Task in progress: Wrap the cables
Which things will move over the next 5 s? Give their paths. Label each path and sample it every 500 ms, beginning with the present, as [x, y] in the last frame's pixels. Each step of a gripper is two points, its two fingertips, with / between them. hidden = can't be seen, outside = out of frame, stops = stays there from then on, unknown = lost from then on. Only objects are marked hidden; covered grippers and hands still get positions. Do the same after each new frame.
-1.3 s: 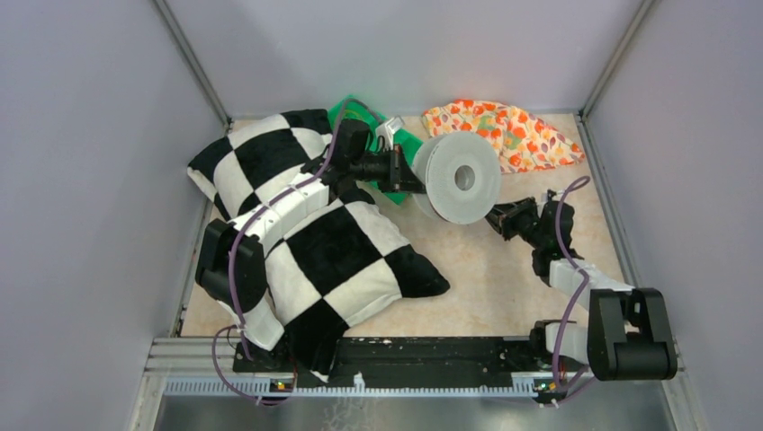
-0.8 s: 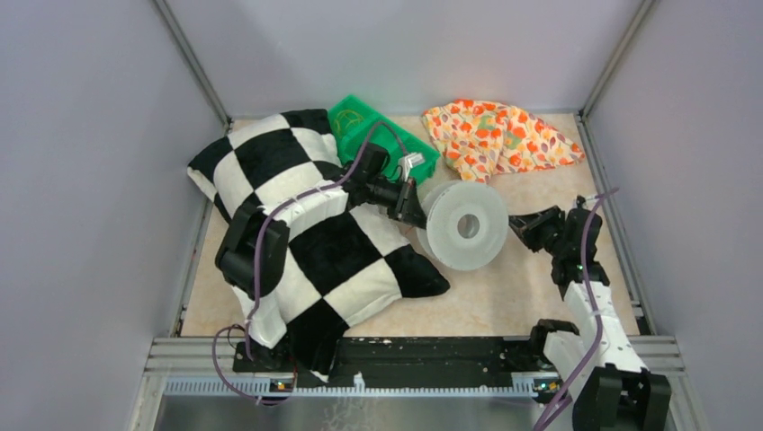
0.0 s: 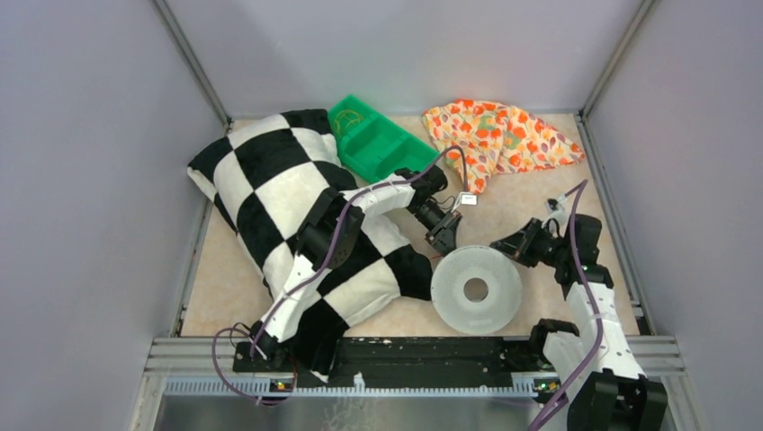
translucent white cable spool: [476, 289] [467, 291] [458, 284] [450, 274] [451, 270] [451, 276] [450, 275] [449, 273] [451, 278] [455, 283] [455, 283]
robot's left gripper: [456, 263]/[456, 263] [459, 260]/[459, 260] [463, 256]/[463, 256] [465, 243]/[466, 244] [459, 237]/[464, 241] [456, 222]/[467, 233] [453, 211]/[468, 224] [456, 199]/[471, 214] [450, 202]/[466, 217] [447, 184]/[464, 201] [420, 179]/[442, 196]
robot's right gripper: [491, 245]/[491, 245] [482, 253]/[482, 253] [478, 257]/[479, 258] [474, 269]/[474, 269] [473, 270]/[473, 270] [473, 268]/[473, 268] [472, 267]/[474, 270] [477, 261]/[480, 265] [485, 254]/[490, 258] [493, 243]/[505, 253] [522, 205]/[552, 223]

